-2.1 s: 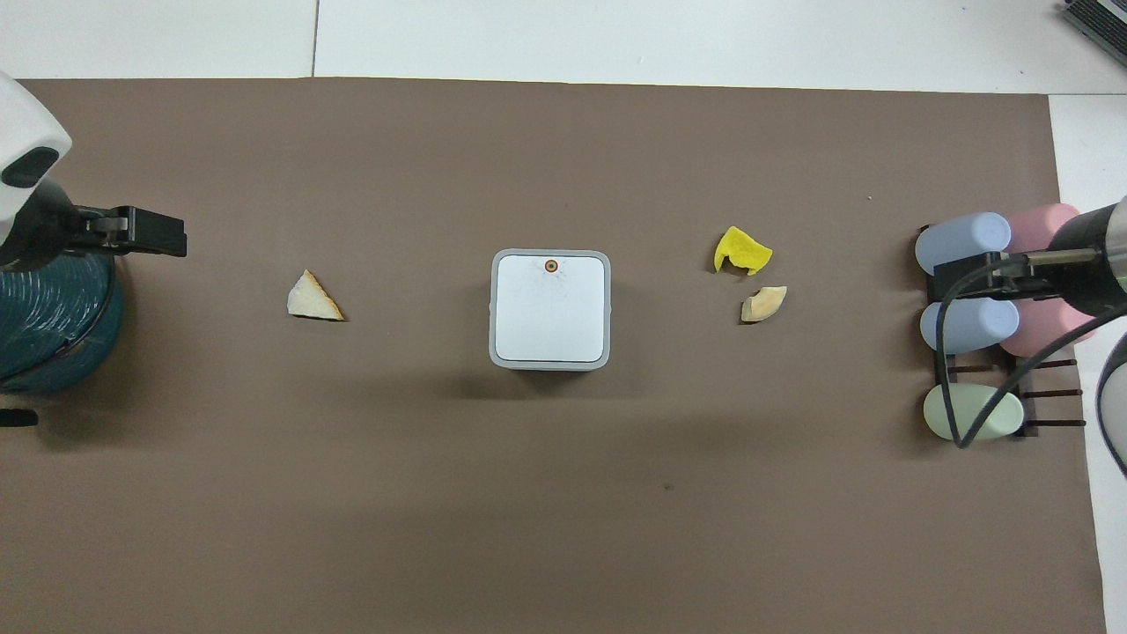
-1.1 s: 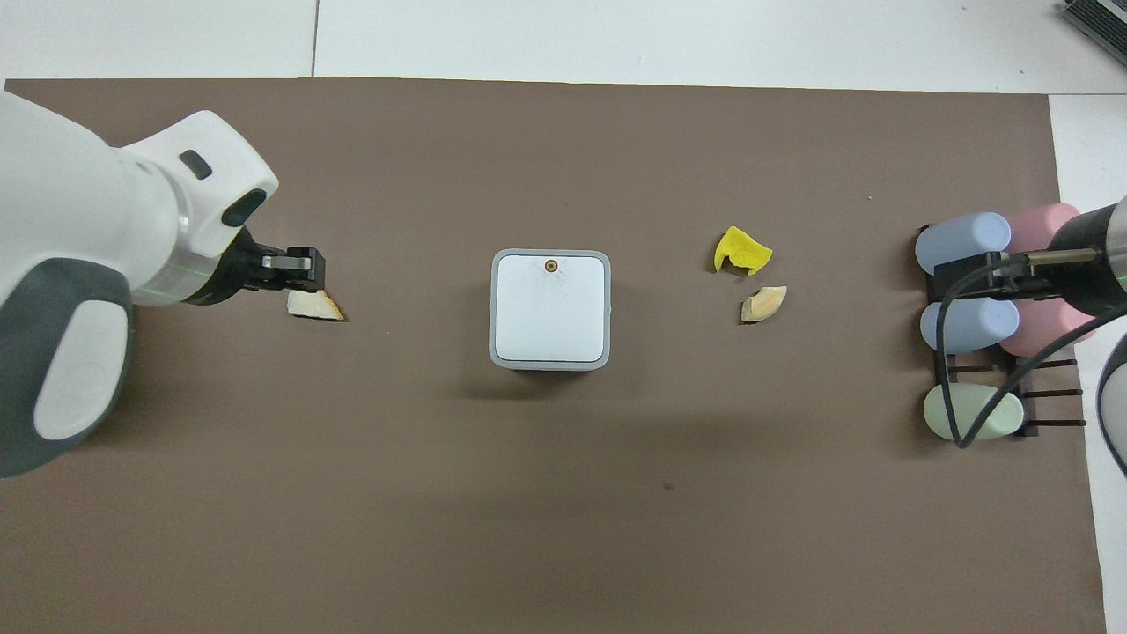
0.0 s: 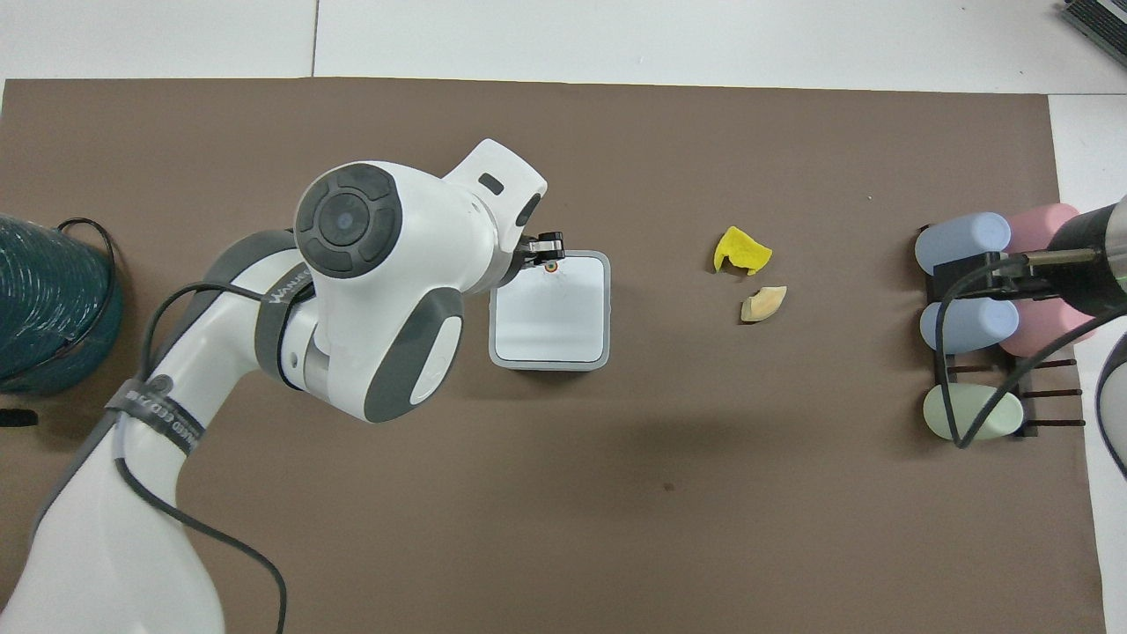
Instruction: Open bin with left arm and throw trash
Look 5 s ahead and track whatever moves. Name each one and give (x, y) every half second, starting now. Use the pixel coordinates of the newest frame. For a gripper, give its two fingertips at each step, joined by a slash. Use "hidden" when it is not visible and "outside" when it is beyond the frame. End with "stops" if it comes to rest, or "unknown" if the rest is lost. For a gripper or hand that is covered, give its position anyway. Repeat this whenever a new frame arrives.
white bin lid: (549, 308) (549, 308) (549, 308) (549, 319) (549, 338) stops
small crusty bread piece: (763, 305) (763, 305) (763, 305) (763, 305) (763, 305) (763, 305) (763, 305) (763, 305) (762, 305) (750, 309) (709, 279)
robot's left gripper: (527, 254)/(526, 254) (552, 266)/(551, 266) (553, 268)/(552, 269) (519, 266)/(519, 266) (383, 215)/(381, 215) (332, 225)/(297, 223) (325, 266)/(272, 244) (309, 282)/(267, 245) (317, 304)/(279, 264) (334, 325)/(298, 299) (337, 315)/(333, 312)
robot's right gripper: (1034, 288)/(938, 289) (1038, 288)/(942, 289) (1053, 288)/(957, 287) (1048, 288)/(952, 287) (1059, 299)/(963, 298) (985, 288)/(903, 285) (880, 273)/(811, 273) (823, 279)/(763, 288) (790, 284)/(748, 292) (758, 275)/(757, 275) (730, 251)/(729, 251)

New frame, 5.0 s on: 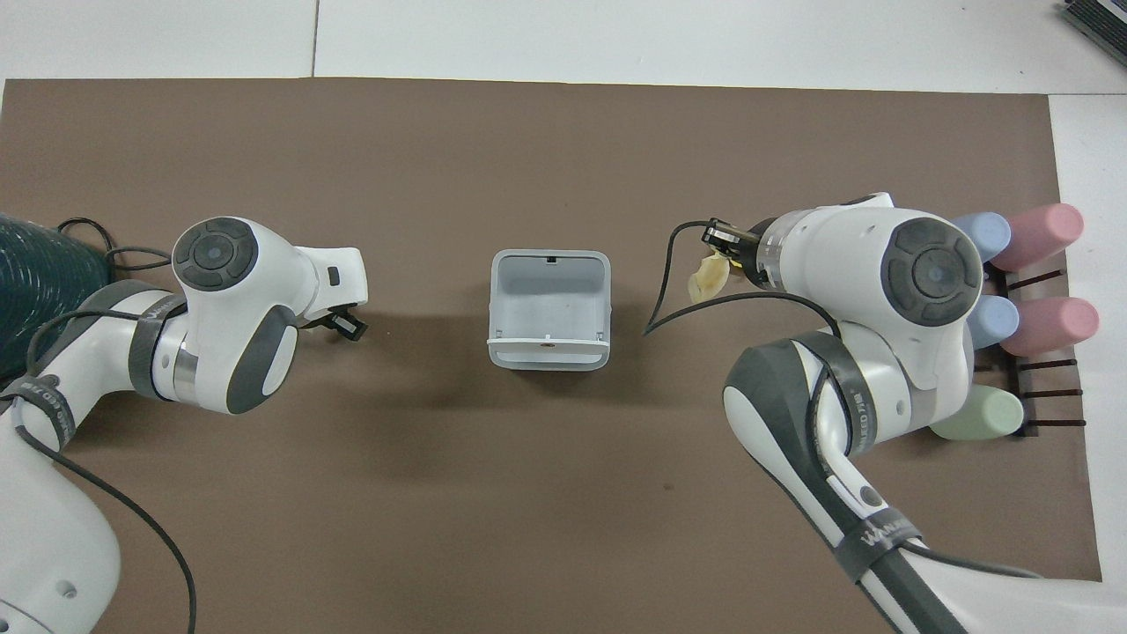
triangular bread piece: hidden (294, 261) (353, 258) (440, 271) (529, 309) (557, 326) stops
small crusty bread piece: (708, 278) (632, 272) (591, 286) (580, 309) (576, 319) stops
yellow peel scrap: (741, 250) hidden hidden hidden (741, 250) (742, 250) (737, 251) (704, 248) hidden (552, 271) (561, 290)
robot's left gripper: (337, 314)/(333, 311) (318, 260)/(318, 260) (381, 244)/(381, 244) (460, 261)/(460, 261) (522, 281)/(522, 281) (558, 293)/(526, 292) (560, 267)/(488, 268) (368, 226)/(293, 225) (216, 256)/(130, 249) (232, 245)/(142, 236) (241, 236)/(150, 228)
robot's right gripper: (729, 249)/(728, 249) (659, 245)/(658, 244) (618, 257)/(601, 242) (641, 257)/(604, 226) (750, 244)/(698, 220) (787, 265)/(740, 249) (756, 272)/(752, 271) (681, 269)/(680, 269) (590, 267)/(590, 267) (555, 289)/(553, 285) (580, 307)/(550, 256)

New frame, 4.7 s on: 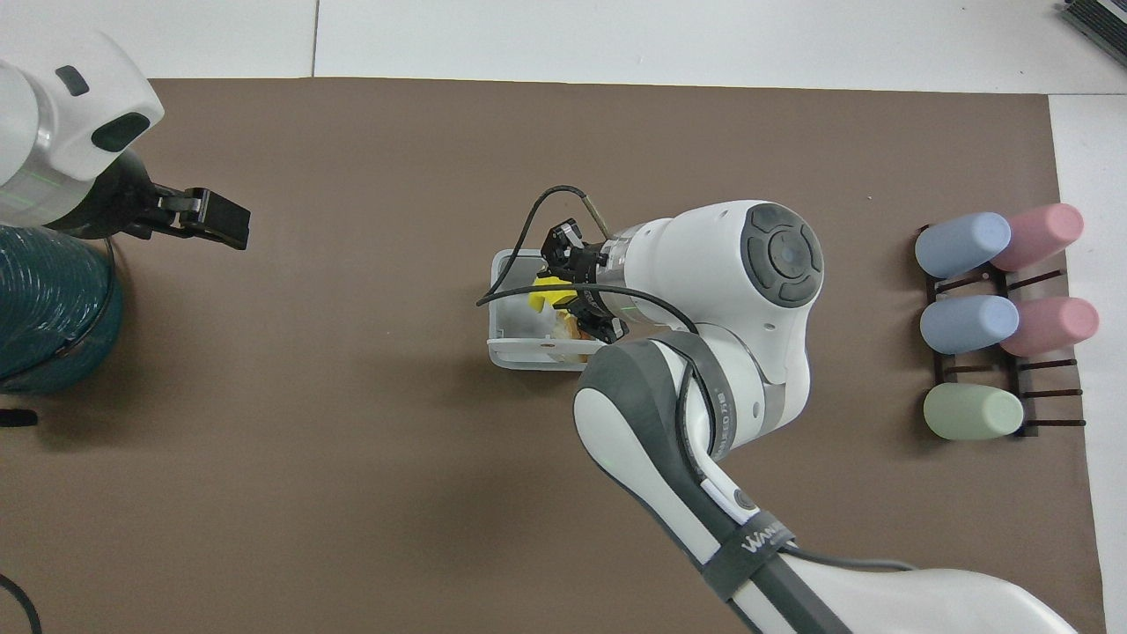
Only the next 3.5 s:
robot's right gripper: (562, 301)/(548, 274) (620, 294)/(577, 237) (708, 287)/(648, 247) (829, 280)/(758, 256) (900, 286)/(818, 269) (949, 268)/(865, 268) (965, 275)/(878, 276) (964, 277)/(875, 279)

